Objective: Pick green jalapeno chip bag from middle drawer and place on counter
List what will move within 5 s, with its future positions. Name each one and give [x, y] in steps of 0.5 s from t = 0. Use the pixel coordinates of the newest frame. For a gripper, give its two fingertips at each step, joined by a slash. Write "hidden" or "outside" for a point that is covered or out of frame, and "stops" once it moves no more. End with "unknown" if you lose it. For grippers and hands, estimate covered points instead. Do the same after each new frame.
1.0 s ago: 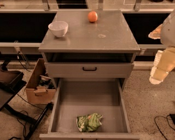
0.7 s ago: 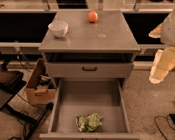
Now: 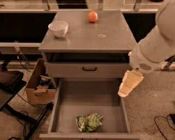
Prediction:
green jalapeno chip bag: [89, 123] [89, 123] [89, 123] [89, 123] [89, 123] [89, 123] [89, 123] [89, 123] [89, 123] [88, 122] [90, 114]
robot gripper with tan fingers: [121, 95]/[129, 54] [106, 103]/[115, 71] [101, 104]/[110, 75] [92, 115]/[101, 90] [86, 122]/[94, 98] [87, 122]/[94, 99] [89, 122]/[97, 100] [92, 125]/[98, 104] [93, 128]/[97, 108] [91, 126]/[94, 116] [94, 117]/[95, 111]

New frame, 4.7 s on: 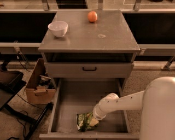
green jalapeno chip bag: [87, 122] [91, 111] [95, 100] [103, 87] [118, 77] [127, 69] [127, 63] [125, 45] [122, 27] [117, 21] [114, 22]
robot gripper with tan fingers: [91, 125]/[92, 118] [95, 114]/[97, 108] [99, 102]/[101, 97] [107, 89]/[109, 85] [122, 78]/[124, 74] [132, 70]/[133, 66] [132, 65]/[133, 60] [129, 45]/[130, 41] [126, 28]/[127, 24] [121, 22]/[122, 18] [118, 23]/[119, 19]

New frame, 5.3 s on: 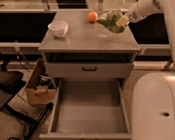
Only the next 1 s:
green jalapeno chip bag: [113, 22] [112, 26] [112, 35]
robot gripper with tan fingers: [116, 24]/[117, 20] [114, 26]/[118, 19] [111, 31]/[122, 15]

